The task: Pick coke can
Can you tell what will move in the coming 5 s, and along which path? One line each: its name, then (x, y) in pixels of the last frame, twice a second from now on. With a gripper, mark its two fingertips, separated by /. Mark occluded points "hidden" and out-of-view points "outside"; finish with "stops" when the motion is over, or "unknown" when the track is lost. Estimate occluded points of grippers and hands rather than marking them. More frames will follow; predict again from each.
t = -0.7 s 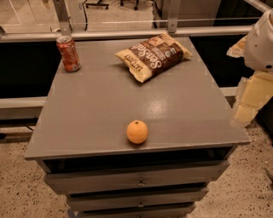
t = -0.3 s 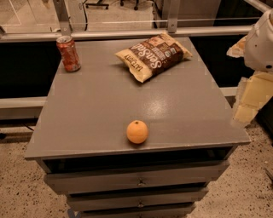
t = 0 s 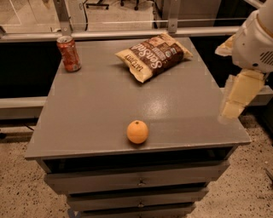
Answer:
robot gripper: (225, 120)/(217, 52) (176, 102)/(175, 40) (146, 94)/(150, 37) (125, 92)/(133, 38) (105, 91)/(117, 40) (86, 81)/(103, 40) (68, 72)/(89, 40) (61, 68)/(82, 40) (56, 68)/(75, 42) (58, 66)/(70, 46) (60, 61)/(68, 46)

